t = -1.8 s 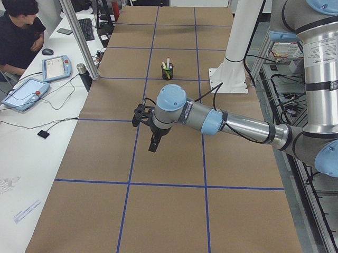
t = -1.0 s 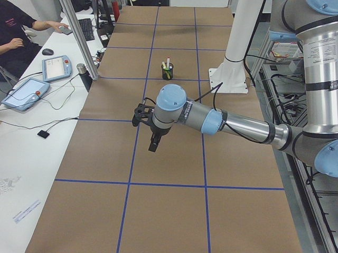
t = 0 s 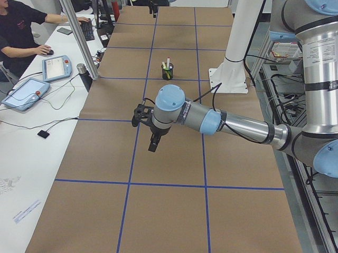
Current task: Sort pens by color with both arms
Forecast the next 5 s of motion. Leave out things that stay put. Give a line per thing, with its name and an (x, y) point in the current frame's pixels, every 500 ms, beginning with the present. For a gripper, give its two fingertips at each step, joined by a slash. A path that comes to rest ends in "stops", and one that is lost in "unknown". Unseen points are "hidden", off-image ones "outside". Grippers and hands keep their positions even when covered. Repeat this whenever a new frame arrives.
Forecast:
robot's right gripper: (155, 18)/(151, 14) (159, 24)/(155, 19) (162, 33)/(159, 27) (159, 42)/(159, 35) (161, 52)/(160, 44) (164, 59)/(163, 50) (169, 64)/(168, 54) (172, 68)/(170, 58) (171, 69)/(170, 60) (171, 71)/(169, 62) (173, 72)/(171, 64)

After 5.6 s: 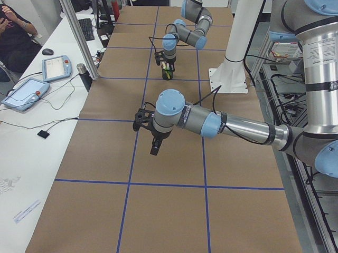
blue pen: hidden hidden hidden hidden hidden hidden hidden hidden hidden (170, 57) (158, 48)
robot's right gripper: (172, 71)/(171, 65) (172, 71)/(171, 65) (172, 70)/(171, 66) (172, 70)/(170, 65) (171, 70)/(170, 66) (171, 69)/(170, 67) (171, 69)/(170, 67) (170, 67)/(170, 65) (171, 60)/(171, 58) (172, 52)/(171, 50) (163, 40)/(163, 38)

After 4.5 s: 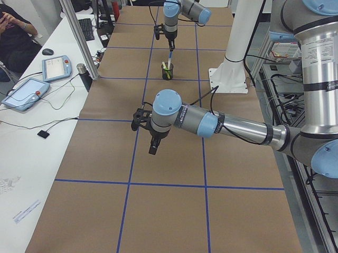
blue pen: (170, 57) (158, 48) (146, 39) (134, 40) (132, 44) (130, 49) (129, 53) (129, 55) (136, 60) stops
robot's left gripper: (152, 151)/(158, 133) (150, 146)/(156, 129) (147, 136)/(151, 119) (145, 112)/(146, 96) (150, 86)/(149, 72) (155, 70)/(154, 58) (156, 68)/(154, 57) (155, 68)/(154, 57) (155, 68)/(153, 57) (154, 67)/(152, 56) (155, 62)/(151, 52)
robot's right gripper: (172, 52)/(171, 50) (163, 40)/(163, 38) (148, 34)/(148, 32) (137, 35)/(137, 34) (131, 40)/(131, 39) (130, 45)/(130, 44) (133, 50)/(133, 48) (134, 51)/(134, 50) (135, 52)/(135, 49) (139, 51)/(138, 45) (141, 42)/(140, 37)

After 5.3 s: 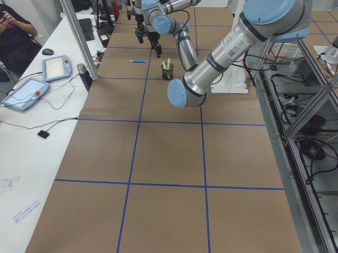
robot's left gripper: (158, 58)/(154, 49) (163, 55)/(157, 48) (165, 57)/(159, 52) (168, 61)/(163, 56) (171, 62)/(166, 58) (171, 63)/(167, 59) (172, 63)/(168, 60) (172, 63)/(169, 60) (172, 64)/(169, 62) (173, 64)/(171, 63) (174, 64)/(172, 63)

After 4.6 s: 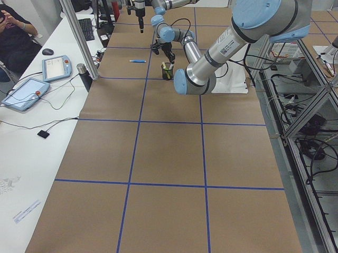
white marker with red cap: (170, 70) (170, 70) (170, 70) (170, 70) (170, 70) (170, 70) (170, 70) (170, 69) (170, 68) (172, 62) (166, 59)
robot's left gripper: (173, 64)/(172, 63) (174, 64)/(172, 63) (174, 65)/(172, 63) (174, 65)/(173, 63) (174, 65)/(173, 63) (175, 66)/(174, 63) (176, 65)/(175, 64) (176, 66)/(175, 64) (177, 63)/(177, 62) (180, 57)/(180, 56) (183, 50)/(183, 48)

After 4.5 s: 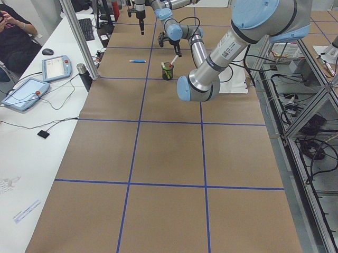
white marker with red cap: (172, 62) (166, 59) (160, 56) (152, 53) (141, 53) (138, 55) (136, 58) (138, 61) (140, 65) stops
robot's left gripper: (180, 57)/(180, 56) (183, 50)/(183, 48) (176, 49)/(176, 47) (160, 52)/(160, 50) (147, 52)/(148, 51) (144, 56)/(144, 54) (143, 59)/(144, 57) (142, 59)/(142, 58) (143, 59)/(144, 55) (144, 55)/(146, 48) (144, 53)/(146, 46)
robot's right gripper: (143, 35)/(142, 30) (144, 35)/(143, 30) (145, 35)/(144, 30) (146, 34)/(145, 29) (145, 32)/(145, 27) (143, 28)/(144, 24) (143, 27)/(143, 23) (143, 27)/(143, 22) (143, 26)/(143, 22) (142, 28)/(143, 24) (142, 33)/(144, 29)

